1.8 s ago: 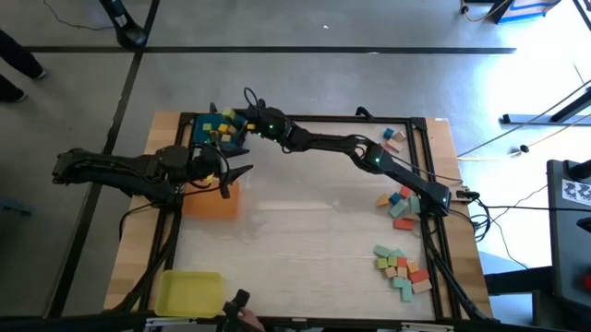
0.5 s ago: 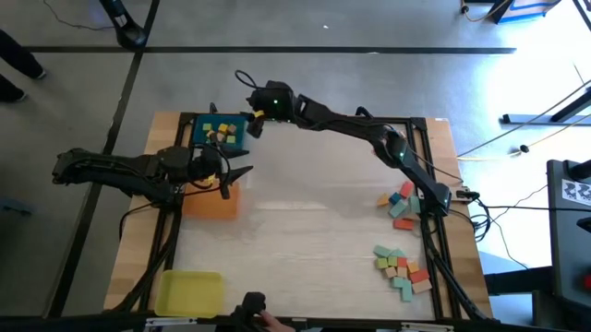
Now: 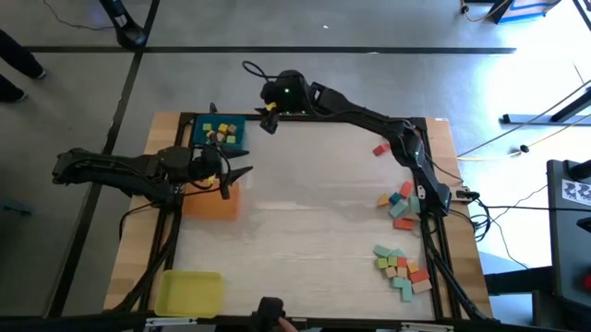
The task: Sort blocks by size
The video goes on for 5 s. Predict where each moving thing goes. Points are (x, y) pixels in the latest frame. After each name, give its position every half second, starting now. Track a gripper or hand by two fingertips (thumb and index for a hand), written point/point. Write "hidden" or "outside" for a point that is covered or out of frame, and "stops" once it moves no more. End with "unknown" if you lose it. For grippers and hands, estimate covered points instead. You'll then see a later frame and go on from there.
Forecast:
robot's right gripper: (256, 110)/(262, 97) (272, 115)/(278, 103) (287, 121)/(292, 108) (319, 130)/(326, 118) (350, 154)/(355, 143) (383, 186)/(389, 176) (390, 194)/(398, 183) (396, 199)/(405, 189) (392, 202)/(401, 194) (396, 201)/(401, 196) (386, 192)/(391, 187)

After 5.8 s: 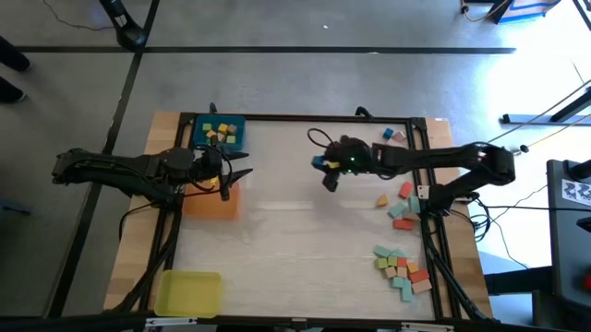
blue cube: (319, 162) (292, 146) (265, 129) (241, 113) (235, 103) (238, 101) (237, 105) (234, 120) (231, 135) stops
operator's hand: outside outside outside (263, 328)/(266, 319) outside outside outside outside (245, 312)/(248, 302) (278, 311)/(285, 302) outside
robot's left gripper: (250, 156)/(253, 169) (250, 155)/(253, 168) (249, 153)/(252, 166) (245, 146)/(248, 159) (245, 145)/(248, 159) (244, 144)/(248, 158) (245, 144)/(248, 158) (245, 144)/(248, 158) (245, 144)/(248, 158) (245, 146)/(249, 159) (249, 148)/(253, 162)
robot's right gripper: (315, 166)/(318, 159) (291, 147)/(294, 141) (263, 132)/(267, 125) (236, 114)/(239, 108) (233, 106)/(236, 100) (235, 104)/(239, 99) (236, 105)/(240, 100) (229, 116)/(233, 110) (228, 117)/(235, 106) (257, 103)/(263, 90) (304, 113)/(308, 99)

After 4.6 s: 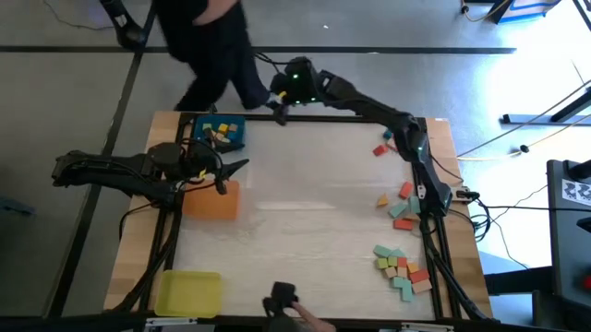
robot's right gripper: (266, 105)/(271, 92) (311, 116)/(316, 102) (356, 143)/(363, 130) (381, 160)/(389, 150) (389, 188)/(399, 181) (382, 198)/(393, 194) (380, 197)/(392, 196) (378, 195)/(391, 195) (373, 181)/(385, 180) (380, 141)/(392, 140) (380, 129)/(393, 131)

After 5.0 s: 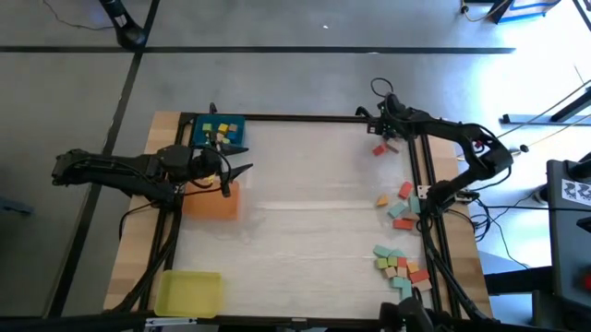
blue cube: hidden hidden hidden hidden hidden hidden hidden (308, 123) (275, 120) (249, 119) (241, 120)
robot's right gripper: (380, 129)/(393, 131) (381, 128)/(393, 131) (380, 130)/(393, 132) (374, 133)/(386, 133) (369, 130)/(382, 131) (370, 132)/(376, 132) (346, 124)/(353, 122) (303, 123)/(307, 119) (268, 123)/(271, 118) (242, 120)/(245, 115) (227, 123)/(230, 118)

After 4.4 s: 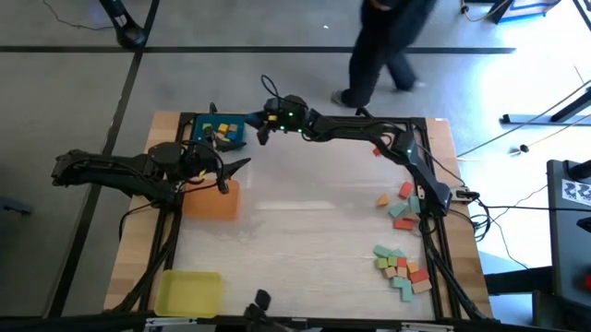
blue cube: (251, 119) (243, 120) (234, 121) (235, 133) (236, 139) stops
operator's hand: outside outside (235, 324)/(237, 315) (240, 321)/(243, 312) (276, 326)/(279, 319) outside outside outside outside outside outside
robot's right gripper: (246, 121)/(249, 115) (228, 122)/(231, 117) (223, 120)/(227, 113) (221, 125)/(227, 113) (247, 111)/(251, 97) (306, 131)/(308, 116) (332, 152)/(335, 136) (369, 156)/(377, 143) (390, 176)/(404, 169) (389, 187)/(403, 183) (387, 209)/(400, 204)

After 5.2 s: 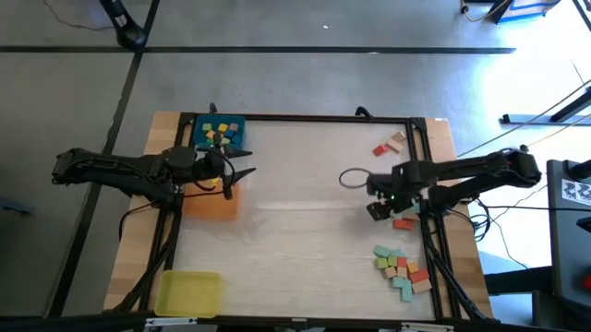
lime green cube: (381, 263) (381, 263) hidden hidden hidden hidden hidden hidden (268, 141) (253, 131) (234, 118)
robot's right gripper: (381, 220)/(394, 214) (378, 267)/(391, 262) (376, 278)/(387, 270) (365, 261)/(374, 251) (364, 253)/(372, 243) (364, 258)/(371, 248) (358, 241)/(361, 234) (316, 188)/(318, 181) (278, 154)/(281, 148) (245, 132)/(248, 126) (228, 124)/(231, 118)

